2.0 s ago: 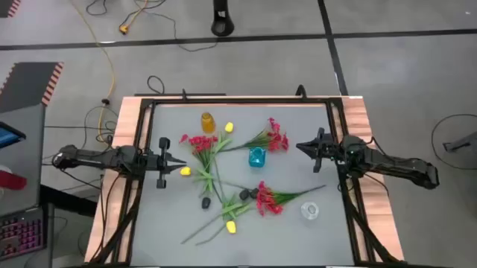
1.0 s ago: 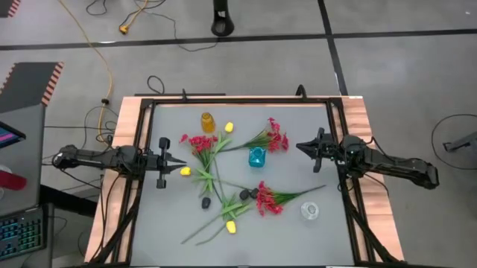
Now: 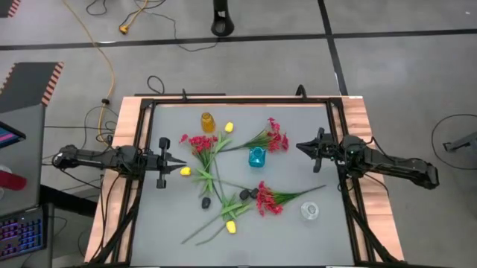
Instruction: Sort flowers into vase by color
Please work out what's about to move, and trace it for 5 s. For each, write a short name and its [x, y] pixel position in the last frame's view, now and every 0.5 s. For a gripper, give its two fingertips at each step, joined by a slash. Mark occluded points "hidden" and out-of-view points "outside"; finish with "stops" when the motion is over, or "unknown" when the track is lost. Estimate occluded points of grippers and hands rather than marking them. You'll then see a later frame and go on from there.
yellow tulip: [211, 179] [211, 179] [211, 179] [211, 179] [211, 179] [211, 179] [211, 178] [211, 175] [211, 173] [212, 170] [212, 169]
robot's left gripper: [187, 165]/[187, 166] [187, 163]/[186, 165] [186, 153]/[186, 158] [187, 151]/[186, 157] [195, 155]/[196, 163] [199, 164]/[199, 173] [199, 169]/[199, 178] [197, 170]/[197, 177] [197, 171]/[197, 173] [198, 169]/[198, 169] [199, 167]/[199, 167]
robot's right gripper: [296, 147]/[296, 146] [296, 147]/[296, 146] [296, 147]/[296, 146] [296, 147]/[296, 146] [296, 147]/[297, 146] [297, 144]/[297, 142] [297, 146]/[298, 140] [297, 146]/[298, 140] [300, 140]/[301, 135] [292, 140]/[293, 134] [275, 135]/[276, 129]

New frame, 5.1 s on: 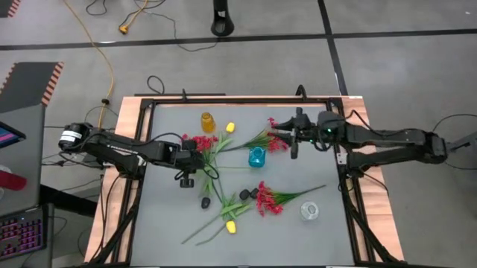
yellow tulip: [212, 168] [210, 159] [210, 159] [210, 158] [211, 158] [212, 156] [218, 139] [224, 121] [218, 122] [213, 124] [212, 124]
robot's left gripper: [199, 167]/[199, 167] [209, 159]/[209, 159] [210, 158]/[210, 158] [212, 157]/[212, 157] [212, 157]/[212, 157] [215, 153]/[215, 155] [208, 140]/[208, 148] [218, 152]/[219, 160] [220, 130]/[223, 136] [216, 123]/[219, 127] [217, 126]/[219, 129]
robot's right gripper: [271, 134]/[273, 128] [251, 143]/[252, 136] [232, 162]/[232, 154] [227, 163]/[227, 156] [231, 163]/[231, 158] [230, 160]/[230, 159] [232, 142]/[232, 141] [234, 113]/[234, 112] [229, 117]/[230, 116] [218, 129]/[219, 128] [220, 127]/[221, 126]

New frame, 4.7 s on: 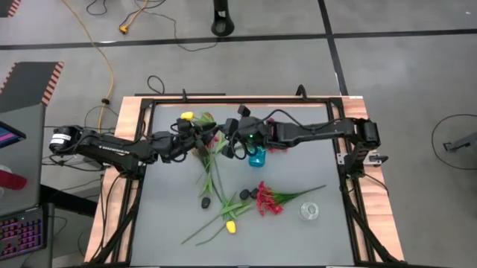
yellow tulip: [211, 125] [212, 123] [213, 123] [212, 127] [211, 128] [210, 120] [204, 103] [193, 96] [189, 95] stops
robot's left gripper: [216, 124]/[219, 127] [216, 127]/[219, 130] [214, 123]/[217, 126] [214, 124]/[217, 127] [217, 126]/[217, 126] [215, 118]/[215, 118] [209, 101]/[209, 101] [195, 93]/[195, 93] [194, 94]/[194, 94] [190, 93]/[190, 93] [192, 97]/[192, 97]
robot's right gripper: [219, 129]/[219, 128] [223, 121]/[224, 120] [221, 127]/[222, 126] [220, 132]/[220, 130] [219, 133]/[220, 130] [227, 130]/[231, 121] [261, 122]/[265, 115] [270, 130]/[274, 124] stops

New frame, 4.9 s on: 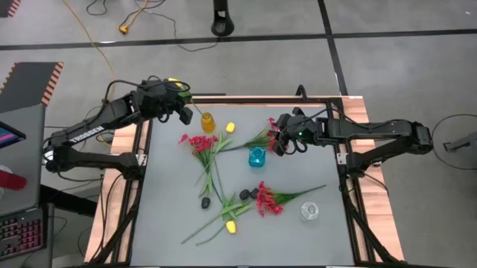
yellow tulip: [186, 96] [193, 100] [201, 104] [195, 111] [192, 111] [194, 113] stops
robot's left gripper: [191, 96]/[191, 96] [199, 101]/[199, 101] [198, 101]/[202, 105] [188, 101]/[193, 107] [187, 93]/[192, 100] [207, 116]/[210, 124] [219, 150]/[221, 158] [221, 156]/[223, 163] [214, 150]/[217, 156] stops

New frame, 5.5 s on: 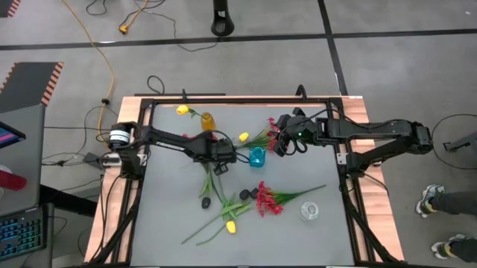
yellow tulip: [223, 152] [224, 138] [223, 128] [221, 112] [218, 101] [220, 99] [222, 98] [221, 97] [221, 97] [220, 99] [216, 104]
robot's left gripper: [217, 151]/[217, 151] [218, 141]/[218, 141] [224, 129]/[224, 129] [222, 107]/[222, 107] [219, 99]/[219, 99] [221, 98]/[221, 98] [225, 99]/[225, 99] [220, 94]/[220, 94] [221, 96]/[221, 96] stops

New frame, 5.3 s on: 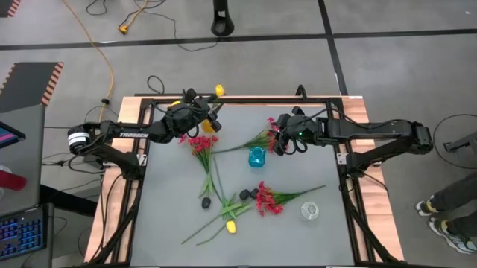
black tulip: [208, 181] [208, 181] [208, 181] [208, 181] [208, 181] [207, 181] [208, 183] [209, 185] [217, 177] [224, 169] [228, 165]
red flower bunch: [203, 158] [203, 158] [203, 158] [203, 158] [203, 158] [203, 158] [199, 162] [192, 167] [190, 168] stops
robot's left gripper: [219, 96]/[224, 103] [214, 95]/[219, 102] [215, 126]/[218, 135] [216, 160]/[215, 169] [210, 173]/[207, 180] [213, 176]/[207, 182] [210, 178]/[207, 181] [208, 180]/[208, 180] [212, 178]/[211, 178] [220, 170]/[220, 170] [235, 158]/[235, 158]

